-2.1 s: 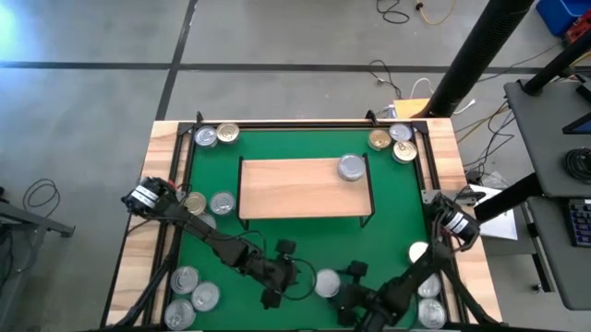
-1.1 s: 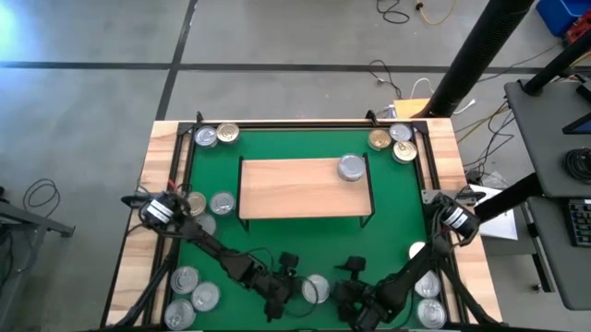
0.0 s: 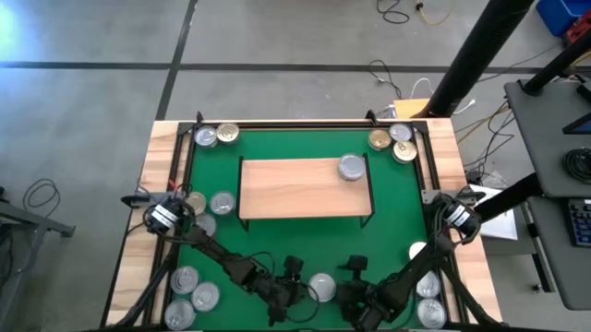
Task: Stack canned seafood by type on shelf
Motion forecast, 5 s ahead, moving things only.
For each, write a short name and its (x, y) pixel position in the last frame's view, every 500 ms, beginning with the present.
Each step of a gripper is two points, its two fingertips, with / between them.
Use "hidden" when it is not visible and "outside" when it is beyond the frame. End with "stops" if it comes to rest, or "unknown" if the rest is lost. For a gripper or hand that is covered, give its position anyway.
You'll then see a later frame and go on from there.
silver can with pale label: (321, 287) (321, 287) (321, 288) (321, 290) (322, 291) (322, 292) (324, 288) (332, 262) (346, 200) (353, 163) (353, 161)
robot's left gripper: (305, 293)/(302, 301) (303, 291)/(301, 299) (310, 287)/(308, 295) (310, 288)/(307, 296) (310, 288)/(308, 296) (311, 289)/(309, 297) (311, 289)/(309, 297) (300, 278)/(297, 287) (296, 265)/(293, 275) (309, 199)/(307, 208) (317, 162)/(316, 171)
robot's right gripper: (334, 292)/(338, 266) (344, 297)/(350, 272) (321, 301)/(326, 276) (316, 298)/(320, 273) (315, 299)/(320, 274) (313, 298)/(318, 272) (315, 299)/(318, 275) (329, 288)/(329, 262) (343, 202)/(349, 177) (350, 175)/(356, 153) (351, 168)/(357, 148)

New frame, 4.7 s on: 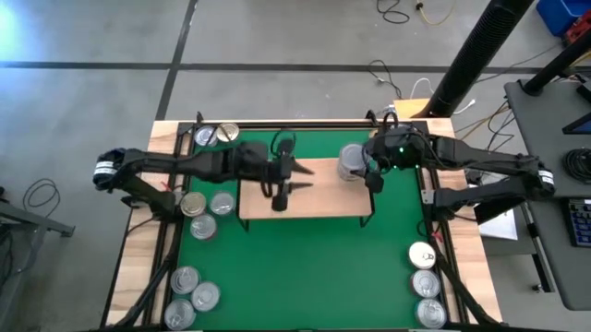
robot's left gripper: (313, 174)/(313, 184) (325, 155)/(325, 164) (346, 150)/(345, 159) (353, 148)/(352, 156) (354, 149)/(354, 157) (353, 148)/(353, 155) (352, 153)/(352, 161) (350, 156)/(349, 163) (348, 157)/(348, 164) stops

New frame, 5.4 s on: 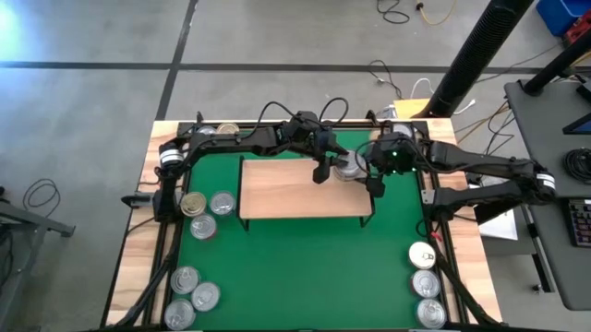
silver can with red label: (426, 284) (426, 284) (426, 284) (426, 284) (426, 284) hidden hidden (388, 307) (379, 307) (374, 306) (374, 305)
robot's left gripper: (346, 159)/(345, 166) (345, 157)/(343, 165) (306, 211)/(302, 220) (270, 233)/(266, 242) (258, 249)/(255, 258) (256, 253)/(253, 262) (268, 253)/(266, 263) (286, 261)/(285, 270) (299, 270)/(298, 280) (298, 270)/(297, 279) (298, 284)/(297, 293)
robot's right gripper: (354, 178)/(360, 156) (361, 170)/(367, 148) (360, 197)/(362, 173) (384, 251)/(392, 231) (405, 289)/(418, 269) (427, 294)/(432, 284) (413, 289)/(413, 288) (411, 300)/(411, 299) (402, 326)/(402, 325) (398, 309)/(398, 308) (399, 322)/(399, 321)

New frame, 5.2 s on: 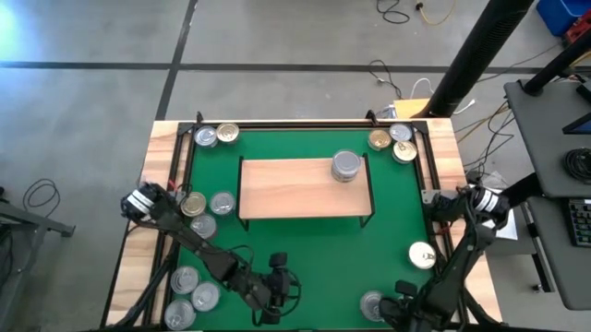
silver can with red label: (374, 305) (371, 305) (362, 302) (348, 299) (333, 300) (328, 294) (322, 288) (318, 283) stops
robot's left gripper: (301, 289)/(300, 298) (298, 292)/(297, 301) (297, 290)/(296, 299) (296, 290)/(295, 300) (292, 287)/(291, 300) (293, 290)/(292, 310) (288, 288)/(287, 307) (279, 288)/(280, 307) (288, 290)/(290, 308) (291, 286)/(293, 304) (293, 284)/(295, 302)
robot's right gripper: (394, 326)/(394, 325) (411, 306)/(411, 306) (372, 315)/(373, 307) (371, 314)/(373, 293) (343, 310)/(345, 285) (345, 313)/(346, 288) (325, 295)/(328, 271) (325, 278)/(329, 254) (333, 284)/(339, 260) stops

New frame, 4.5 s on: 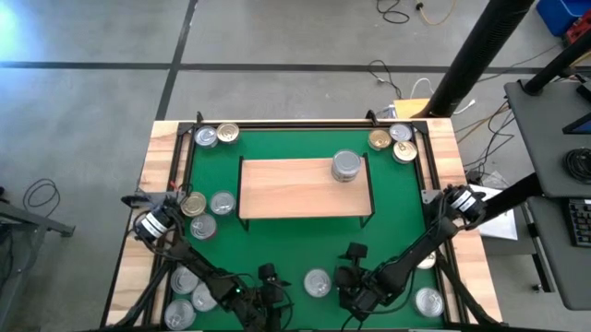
silver can with red label: (317, 282) (316, 283) (316, 283) (314, 285) (313, 287) (311, 290) (313, 294) (314, 294) (315, 294) (315, 289) (309, 263)
robot's left gripper: (291, 286)/(293, 304) (293, 284)/(295, 302) (295, 277)/(299, 300) (301, 278)/(305, 302) (301, 278)/(305, 302) (307, 279)/(310, 305) (312, 281)/(313, 308) (315, 280)/(316, 308) (317, 278)/(318, 306) (319, 278)/(319, 304) (313, 272)/(314, 298)
robot's right gripper: (333, 282)/(337, 259) (330, 283)/(335, 259) (330, 283)/(334, 260) (326, 295)/(328, 270) (330, 286)/(332, 263) (316, 300)/(316, 277) (316, 304)/(316, 280) (317, 305)/(316, 280) (316, 304)/(316, 280) (319, 303)/(318, 278) (325, 303)/(326, 276)

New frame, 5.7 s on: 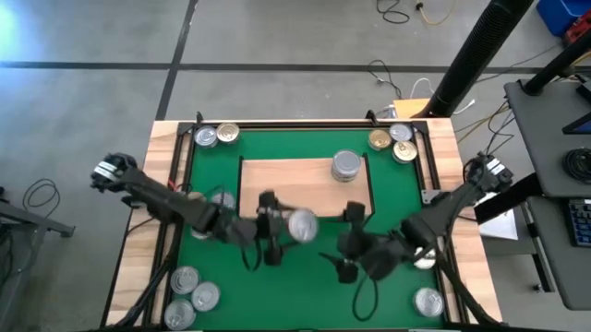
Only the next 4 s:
silver can with red label: (301, 226) (299, 212) (296, 198) (295, 187) (298, 186) (305, 177) (314, 167) (321, 165) (321, 164)
robot's left gripper: (299, 209)/(302, 237) (302, 175)/(304, 200) (297, 167)/(300, 191) (293, 176)/(295, 200) (286, 177)/(287, 201) (278, 178)/(278, 204) (272, 187)/(271, 216) (268, 197)/(265, 227) (253, 209)/(247, 239)
robot's right gripper: (318, 252)/(322, 222) (306, 203)/(309, 188) (297, 173)/(297, 173) (292, 182)/(292, 182) (300, 185)/(300, 185) (305, 173)/(305, 173) (313, 165)/(313, 165) (320, 161)/(320, 160) (321, 188)/(321, 187)

